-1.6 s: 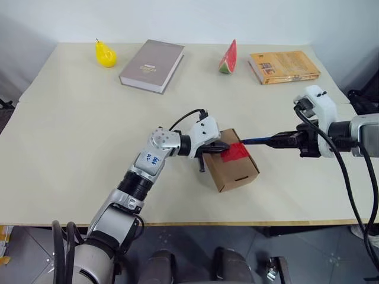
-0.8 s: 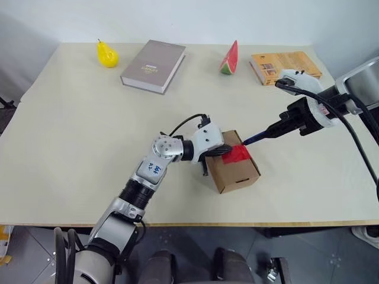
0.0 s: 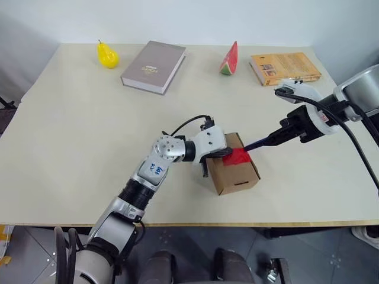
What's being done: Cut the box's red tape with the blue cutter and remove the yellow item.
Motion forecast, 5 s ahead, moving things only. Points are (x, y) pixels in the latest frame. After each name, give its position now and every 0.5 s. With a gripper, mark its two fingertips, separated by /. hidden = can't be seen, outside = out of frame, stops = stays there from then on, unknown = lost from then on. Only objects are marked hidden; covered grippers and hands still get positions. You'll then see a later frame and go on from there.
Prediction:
cardboard box with red tape: (232, 164) (232, 165) (232, 165) (233, 166) (232, 166) (229, 165) (221, 168) (210, 171) (198, 174) (199, 174) (201, 175)
blue cutter: (266, 140) (281, 141) (296, 141) (309, 145) (313, 162) hidden (309, 160) (308, 160) (307, 160) (305, 159) (303, 157)
left gripper: (233, 151)/(232, 150) (228, 148)/(227, 146) (223, 145)/(222, 143) (212, 144)/(211, 142) (179, 154)/(178, 153) (198, 167)/(197, 166) (199, 165)/(198, 163) (193, 162)/(192, 160) (187, 159)/(186, 157) (191, 162)/(191, 160) (191, 165)/(191, 163)
right gripper: (264, 144)/(264, 141) (281, 144)/(281, 141) (299, 144)/(299, 140) (313, 145)/(316, 142) (313, 153)/(325, 149) (275, 152)/(285, 142) (244, 160)/(252, 152) (230, 164)/(242, 154) (217, 168)/(232, 155) (219, 170)/(233, 158) (226, 173)/(241, 163)

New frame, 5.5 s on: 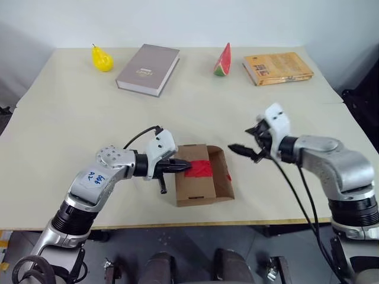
cardboard box with red tape: (203, 175) (203, 174) (203, 174) (199, 174) (200, 174) (214, 165) (234, 152) (226, 154) (228, 153) (228, 154) (221, 156)
left gripper: (192, 166)/(191, 164) (192, 166)/(191, 164) (192, 165)/(191, 163) (192, 164)/(191, 162) (191, 164)/(191, 162) (197, 162)/(196, 159) (208, 155)/(207, 152) (202, 160)/(201, 158) (216, 155)/(216, 152) (199, 158)/(198, 156) (185, 161)/(183, 157)
right gripper: (227, 146)/(245, 131) (221, 172)/(234, 166) (221, 178)/(232, 167) (208, 168)/(210, 165) (210, 170)/(212, 168) (223, 153)/(224, 152) (238, 136)/(240, 133) (226, 137)/(227, 134) (230, 136)/(232, 134) (245, 137)/(247, 135) (240, 144)/(242, 143)

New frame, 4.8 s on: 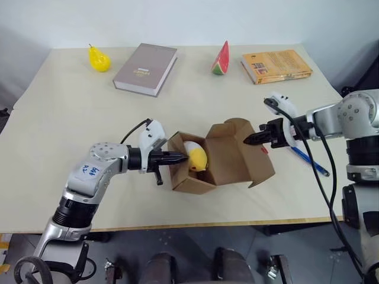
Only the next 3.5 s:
cardboard box with red tape: (220, 157) (222, 156) (224, 154) (230, 154) (228, 153) (233, 152) (234, 153) (236, 155)
yellow and white plush toy: (194, 156) (193, 159) (192, 159) (197, 158) (196, 159) (202, 153) (143, 128) (116, 145)
left gripper: (189, 158)/(188, 156) (179, 165)/(176, 159) (136, 178)/(126, 161) (135, 168)/(125, 148) (186, 170)/(185, 148) (205, 155)/(206, 143) (143, 128)/(139, 122) (118, 147)/(110, 135)
right gripper: (243, 142)/(245, 140) (235, 148)/(238, 146) (271, 151)/(277, 126) (269, 189)/(276, 153) (274, 195)/(290, 158) (274, 197)/(293, 162) (255, 182)/(269, 148) (239, 182)/(246, 146)

